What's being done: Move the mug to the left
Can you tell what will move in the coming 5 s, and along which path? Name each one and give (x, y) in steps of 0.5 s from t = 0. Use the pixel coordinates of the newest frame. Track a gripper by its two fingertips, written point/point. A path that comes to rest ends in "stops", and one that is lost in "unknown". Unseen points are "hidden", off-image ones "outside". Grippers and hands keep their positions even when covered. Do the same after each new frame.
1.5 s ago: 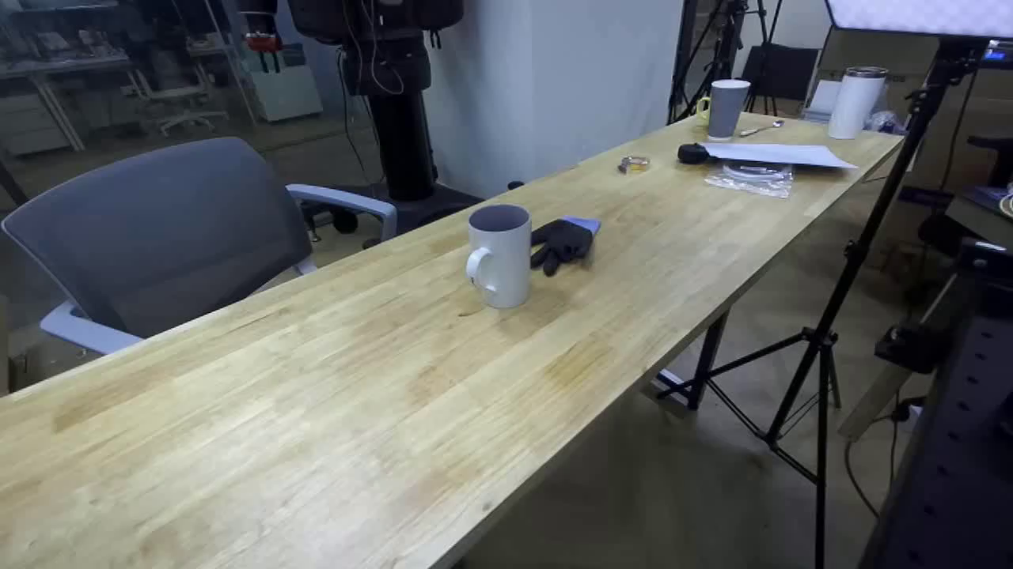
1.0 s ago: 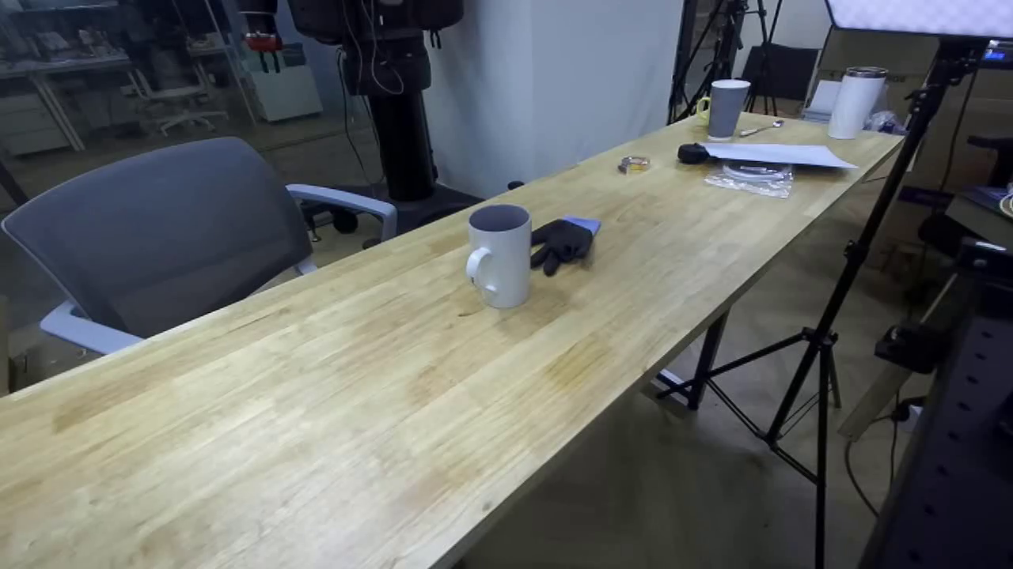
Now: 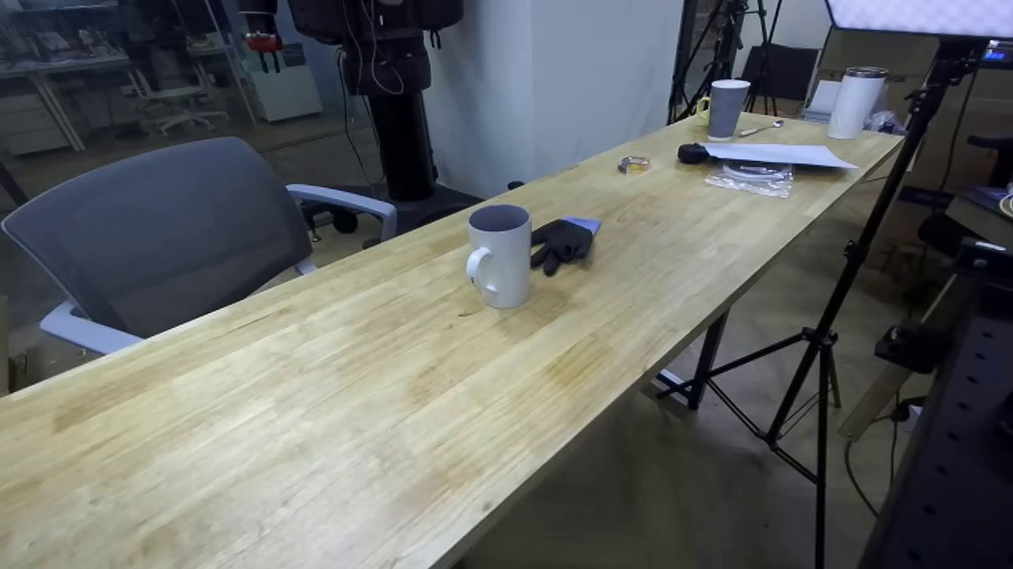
gripper: outside outside outside outside (552, 34)/(502, 42) (544, 75)/(495, 86) (549, 104)/(500, 116) (557, 121)/(510, 137) (564, 138)/(518, 157) (569, 158)/(524, 180) (564, 163)/(519, 186)

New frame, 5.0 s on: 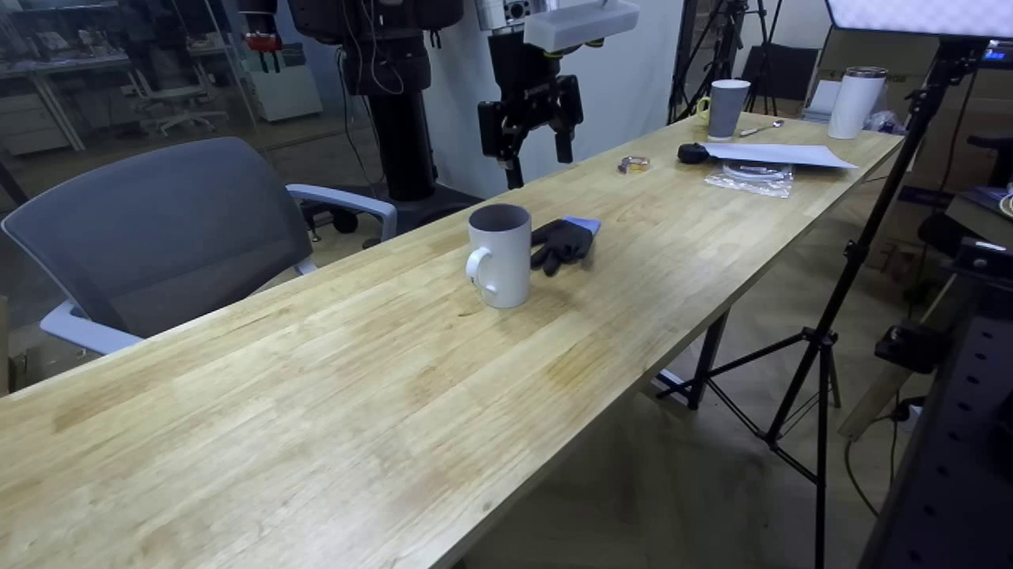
white mug: (500, 256) (500, 256) (500, 256) (500, 256) (500, 256) (500, 256) (501, 257) (504, 259) (497, 241) (484, 224) (461, 227)
gripper: (564, 163)/(519, 186) (555, 155)/(510, 178) (556, 158)/(510, 181) (540, 179)/(495, 202) (532, 201)/(487, 223) (544, 224)/(499, 246) (537, 241)/(512, 253) (529, 250)/(525, 252) (521, 229)/(517, 231) (512, 208)/(508, 210) (490, 215)/(485, 217)

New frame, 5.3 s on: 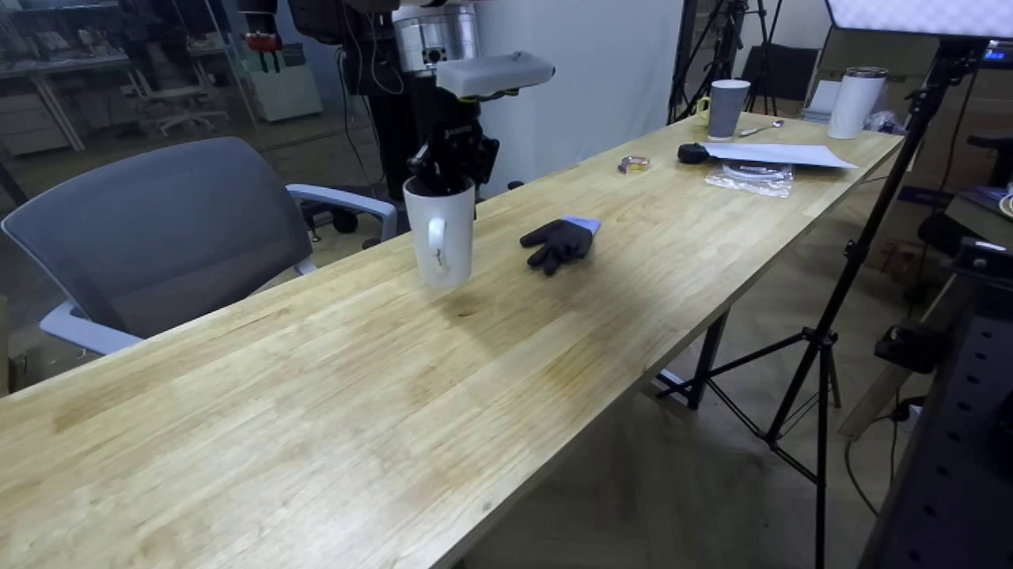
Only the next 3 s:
white mug: (442, 232) (404, 266) (377, 300) (390, 313) (399, 309) (400, 307) (409, 300)
gripper: (469, 220)/(464, 222) (429, 242)/(424, 245) (406, 281)/(401, 284) (419, 293)/(414, 296) (433, 280)/(420, 292) (442, 249)/(407, 279) (423, 172)/(377, 203)

